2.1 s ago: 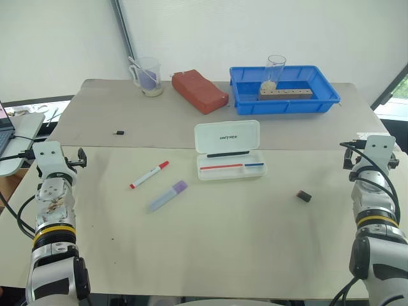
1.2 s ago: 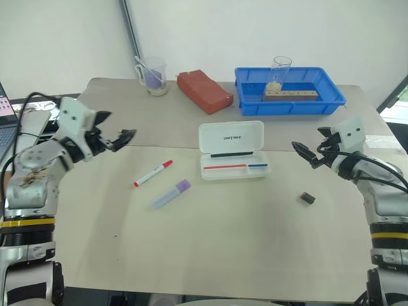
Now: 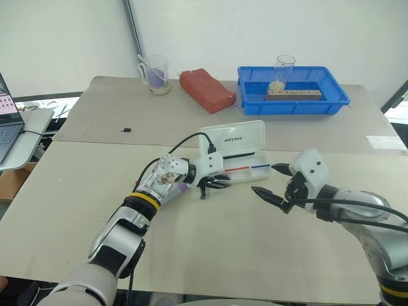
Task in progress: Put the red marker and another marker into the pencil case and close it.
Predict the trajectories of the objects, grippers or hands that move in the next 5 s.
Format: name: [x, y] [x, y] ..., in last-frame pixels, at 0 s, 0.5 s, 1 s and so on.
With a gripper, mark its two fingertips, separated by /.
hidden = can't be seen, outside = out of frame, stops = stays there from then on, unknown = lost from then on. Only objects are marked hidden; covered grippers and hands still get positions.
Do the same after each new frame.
white pencil case: [235, 152] [241, 163] [242, 180] stops
red and white marker: hidden hidden [154, 173] [154, 173] [154, 173] [157, 169] [164, 157] [222, 162] [244, 187] [237, 188] [237, 186]
left gripper: [231, 185]/[231, 178] [229, 193]/[228, 189] [226, 213]/[225, 204] [222, 214]/[219, 184] [194, 165]/[181, 144] [150, 176]/[138, 164] [157, 165]/[154, 161] [208, 168]/[206, 161] [231, 190]/[229, 177] [226, 190]/[224, 162] [177, 187]/[163, 165]
right gripper: [251, 187]/[271, 166] [251, 192]/[269, 171] [250, 205]/[265, 180] [247, 196]/[262, 170] [229, 182]/[242, 154] [208, 177]/[219, 148] [222, 184]/[234, 156] [250, 198]/[263, 173] [252, 198]/[266, 173] [251, 198]/[265, 173] [231, 194]/[241, 165]

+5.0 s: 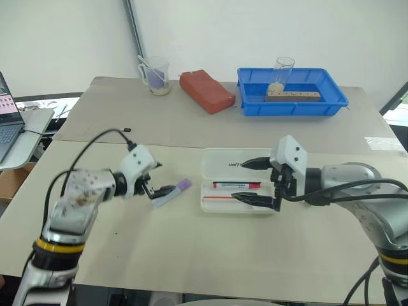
purple marker: [172, 194] [171, 193] [194, 177] [229, 200] [228, 200] [227, 202] stops
small black eraser: hidden hidden hidden hidden hidden hidden [311, 201] [291, 202] [266, 203] [265, 207] [265, 207]
left gripper: [177, 187]/[163, 165] [171, 200]/[164, 191] [191, 185]/[188, 173] [224, 207]/[223, 194] [231, 208]/[231, 189] [240, 213]/[242, 184] [249, 218]/[252, 179] [244, 220]/[246, 183] [237, 225]/[240, 188] [217, 212]/[219, 182] [198, 137]/[197, 135]
right gripper: [231, 194]/[241, 165] [228, 200]/[235, 170] [243, 207]/[251, 178] [257, 218]/[267, 191] [271, 214]/[281, 191] [287, 209]/[297, 192] [303, 205]/[312, 193] [285, 204]/[289, 198] [261, 205]/[264, 200] [257, 203]/[266, 176] [240, 164]/[259, 137]

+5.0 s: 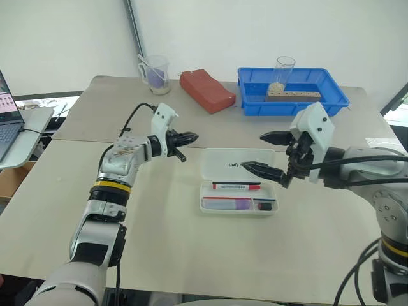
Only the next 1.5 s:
white pencil case: [239, 181] [240, 187] [242, 194] [242, 199]
left gripper: [198, 137]/[197, 135] [207, 158]/[206, 155] [218, 181]/[216, 178] [224, 196]/[222, 192]
right gripper: [240, 164]/[259, 137] [244, 177]/[261, 151] [253, 196]/[267, 170] [261, 205]/[273, 179]

